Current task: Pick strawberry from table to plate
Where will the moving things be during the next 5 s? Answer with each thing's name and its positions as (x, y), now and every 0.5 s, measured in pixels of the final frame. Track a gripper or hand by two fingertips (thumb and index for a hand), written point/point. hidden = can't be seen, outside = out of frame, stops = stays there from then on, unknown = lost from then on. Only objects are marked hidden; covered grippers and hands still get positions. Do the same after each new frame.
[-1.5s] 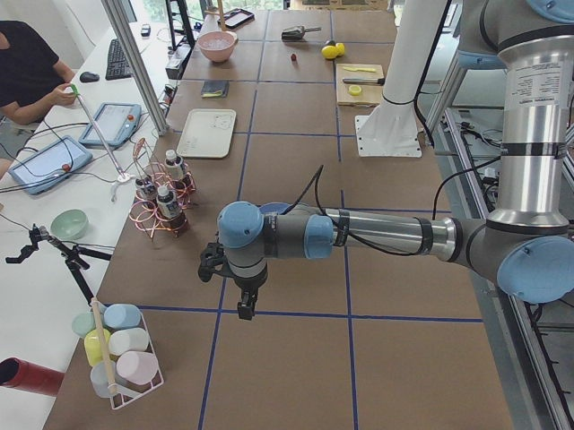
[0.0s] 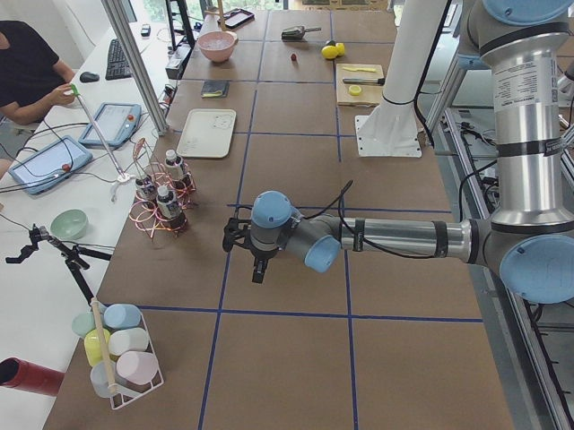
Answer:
blue plate: (277, 227) (277, 227) (277, 227) (277, 226) (277, 213) (277, 201) (274, 176) (267, 136) (275, 126) (288, 129) (290, 132)
robot's left gripper: (259, 275)/(265, 248) (278, 258)/(279, 234) (277, 254)/(276, 234) (273, 254)/(273, 239) (272, 249)/(272, 246) (279, 234)/(279, 233) (266, 194)/(266, 193) (270, 148)/(270, 147) (290, 140)/(289, 139) (297, 143)/(297, 143) (300, 147)/(295, 137)
robot's right gripper: (277, 2)/outside (274, 1)/outside (273, 1)/outside (273, 1)/outside (273, 1)/outside (273, 1)/outside (273, 1)/outside (272, 4)/outside (274, 13)/(275, 7) (278, 21)/(279, 14) (281, 25)/(282, 19)

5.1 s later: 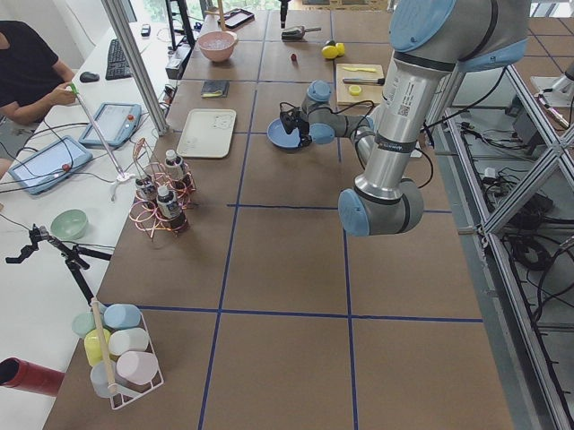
reacher stick with green handle: (101, 138) (106, 137) (110, 135) stops
person's hand: (72, 83)/(77, 93) (71, 83)/(77, 93) (70, 82)/(76, 92) (72, 83)/(77, 93) (71, 84)/(76, 94) (69, 84)/(75, 95) (68, 83)/(74, 94) (65, 90)/(71, 100) (62, 94)/(67, 104) (59, 94)/(63, 105) (57, 95)/(59, 105)
robot's left gripper: (299, 145)/(294, 131) (289, 136)/(282, 117) (286, 135)/(279, 116) (286, 135)/(279, 117) (286, 134)/(279, 115) (287, 132)/(279, 113) (286, 132)/(279, 113) (284, 133)/(277, 114) (266, 142)/(262, 122) (256, 157)/(256, 139) (244, 177)/(249, 159)
robot's right gripper: (283, 28)/(284, 21) (289, 44)/(289, 36) (291, 55)/(291, 47) (292, 58)/(292, 50) (291, 60)/(291, 53) (292, 60)/(292, 54) (292, 59)/(292, 56) (290, 56)/(289, 53) (278, 61)/(278, 59) (281, 91)/(282, 89) (289, 122)/(289, 118)

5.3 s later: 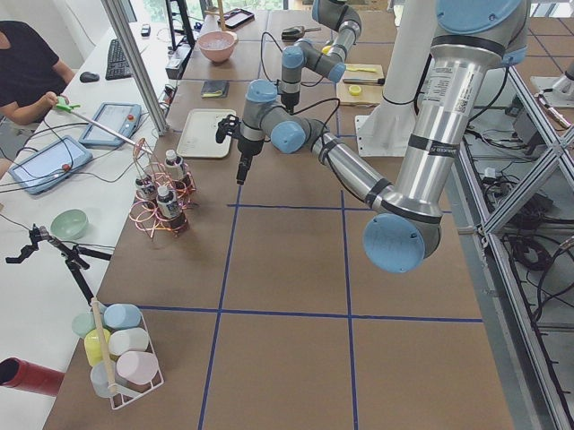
person's hand: (56, 95)/(57, 106) (53, 96)/(55, 107) (51, 98)/(52, 108) (49, 100)/(50, 109) (51, 101)/(52, 110) (52, 102)/(52, 112) (52, 103)/(51, 113) (52, 104)/(49, 115) (55, 106)/(53, 116) (59, 108)/(56, 118) (61, 104)/(60, 114)
robot's left gripper: (240, 183)/(246, 165) (233, 189)/(241, 172) (222, 199)/(233, 181) (215, 205)/(227, 187) (202, 221)/(218, 203) (207, 258)/(225, 237) (215, 280)/(232, 256) (236, 296)/(249, 268) (242, 302)/(255, 273) (251, 312)/(262, 281) (258, 325)/(266, 292)
robot's right gripper: (288, 129)/(288, 125) (287, 133)/(288, 129) (287, 134)/(288, 130) (287, 135)/(288, 127) (280, 119)/(281, 109) (270, 89)/(270, 77) (267, 55)/(265, 42) (278, 29)/(275, 20) (286, 13)/(283, 7) (284, 10)/(281, 3) (283, 9)/(281, 3)

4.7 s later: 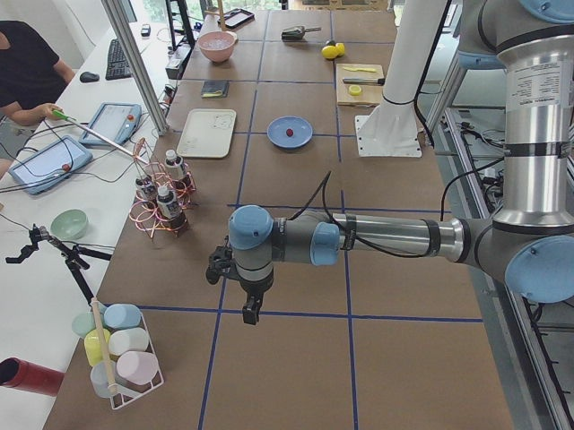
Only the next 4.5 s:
reacher stick with green handle: (108, 142) (109, 139) (110, 137) (108, 136) (101, 138) (99, 139) (97, 140) stops
person's hand: (60, 108)/(57, 118) (62, 102)/(62, 112) (64, 95)/(66, 106) (65, 90)/(69, 101) (65, 85)/(68, 98) (65, 88)/(70, 99) stops

